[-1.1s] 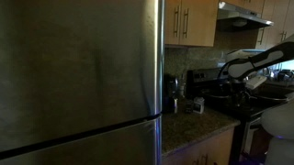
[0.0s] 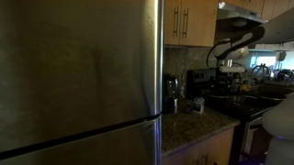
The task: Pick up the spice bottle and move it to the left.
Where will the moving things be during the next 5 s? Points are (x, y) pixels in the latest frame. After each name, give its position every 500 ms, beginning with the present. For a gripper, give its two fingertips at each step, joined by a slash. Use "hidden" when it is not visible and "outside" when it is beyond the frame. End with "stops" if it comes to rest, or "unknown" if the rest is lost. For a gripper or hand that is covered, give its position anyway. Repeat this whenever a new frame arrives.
dark glass spice bottle: (189, 106) (189, 106) (189, 106) (189, 106) (189, 106) (189, 106) (188, 106) (199, 105) (208, 105) (199, 108) (185, 112)
gripper: (226, 90)/(214, 90) (204, 92)/(193, 89) (198, 92)/(188, 88) (194, 96)/(186, 91) (194, 97)/(185, 92) (192, 101)/(185, 97) (191, 100)/(186, 97) (202, 98)/(196, 97) (212, 97)/(205, 95) (208, 102)/(201, 101) (185, 108)/(178, 108)

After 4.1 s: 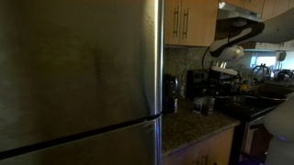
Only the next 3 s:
dark glass spice bottle: (209, 105) (195, 109) (181, 113) (167, 116) (163, 121) hidden hidden
gripper: (213, 97)/(206, 95) (202, 104)/(195, 104) (184, 108)/(178, 108) (170, 112)/(163, 112) (165, 117)/(158, 118) (160, 119)/(154, 120) (162, 119)/(152, 122)

